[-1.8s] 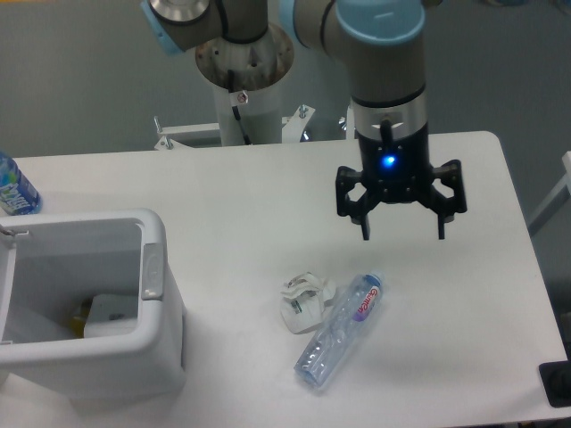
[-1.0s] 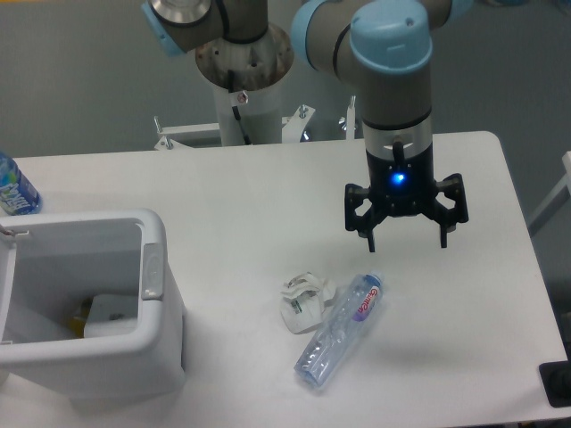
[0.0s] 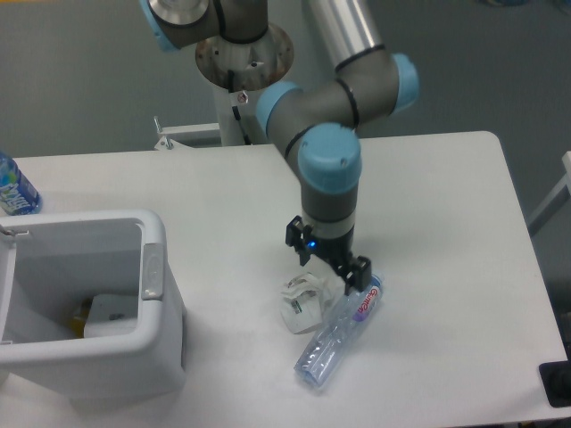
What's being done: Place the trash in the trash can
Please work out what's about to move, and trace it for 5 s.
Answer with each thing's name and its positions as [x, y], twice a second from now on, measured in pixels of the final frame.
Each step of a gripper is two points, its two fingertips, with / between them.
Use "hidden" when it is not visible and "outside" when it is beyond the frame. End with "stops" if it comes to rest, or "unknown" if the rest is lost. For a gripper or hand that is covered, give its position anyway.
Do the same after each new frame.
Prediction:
crumpled white wrapper: [306, 302] [306, 302] [306, 302] [311, 298] [300, 288] [257, 287] [146, 276] [105, 311] [87, 312] [73, 313] [73, 313]
gripper: [348, 289]/[307, 261] [319, 311]/[285, 280] [305, 296]/[284, 277] [296, 286]/[296, 286] [279, 271]/[279, 271] [245, 281]/[245, 281] [104, 267]/[104, 267] [98, 264]/[18, 240] [235, 273]/[157, 263] [358, 318]/[295, 307] [375, 350]/[323, 333]

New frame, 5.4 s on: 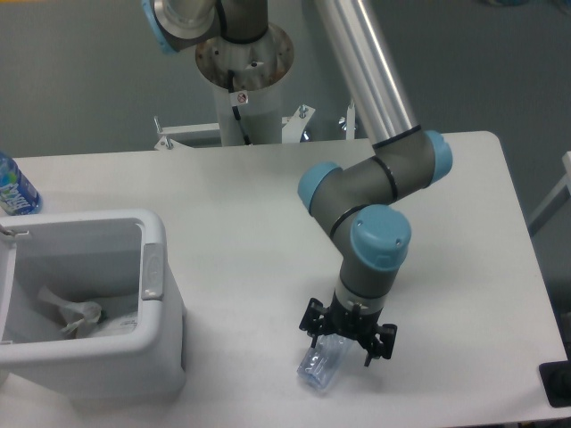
crumpled white wrapper: [73, 313] [73, 313] [73, 313] [73, 313] [73, 313] [73, 313] hidden hidden hidden [89, 309] [89, 309]
clear plastic bottle with red label: [341, 332] [339, 333] [338, 334] [336, 335] [328, 329] [310, 322] [193, 303] [96, 294] [104, 310] [123, 315] [123, 315]
gripper: [368, 360]/[319, 343] [350, 369]/[303, 350] [343, 365]/[310, 353] [343, 366]/[312, 354] [346, 367]/[311, 356] [349, 369]/[296, 368] [221, 314]/[158, 308] [82, 329]/[20, 315] [63, 340]/outside [254, 324]/[163, 319] [442, 280]/[368, 293]

